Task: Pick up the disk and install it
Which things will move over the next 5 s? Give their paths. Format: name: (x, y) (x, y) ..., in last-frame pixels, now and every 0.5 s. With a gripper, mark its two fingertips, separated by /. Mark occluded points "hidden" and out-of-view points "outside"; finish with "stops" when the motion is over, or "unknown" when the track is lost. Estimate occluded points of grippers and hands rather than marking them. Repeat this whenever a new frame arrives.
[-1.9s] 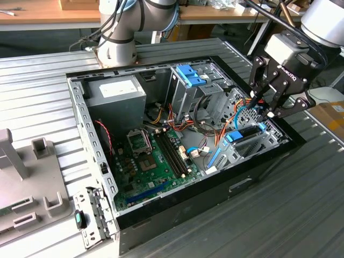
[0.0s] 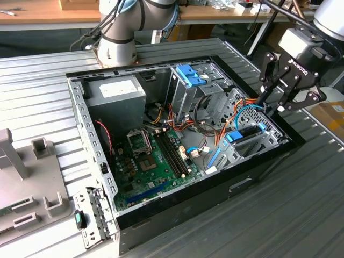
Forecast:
gripper: (262, 101)/(272, 113) (265, 97)/(276, 108) (269, 92)/(280, 104) (273, 90)/(284, 102) (277, 88)/(289, 99) (278, 88)/(289, 99) (276, 90)/(289, 100) (276, 90)/(289, 100) stops

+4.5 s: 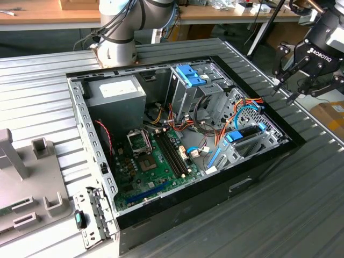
gripper: (275, 92)/(289, 100) (275, 92)/(289, 100) (274, 94)/(289, 101) (273, 93)/(287, 99) (269, 97)/(283, 102) (266, 93)/(280, 99) (266, 92)/(280, 98) (266, 93)/(280, 98) (265, 91)/(278, 96) (264, 91)/(277, 97) (263, 94)/(276, 99)

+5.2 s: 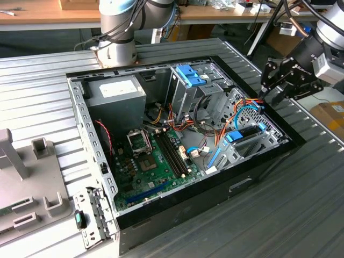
gripper: (262, 96)/(275, 101) (261, 97)/(274, 102) (262, 97)/(274, 102) (264, 98)/(273, 102) (262, 99)/(272, 102) (262, 100)/(272, 104) (264, 100)/(270, 103) stops

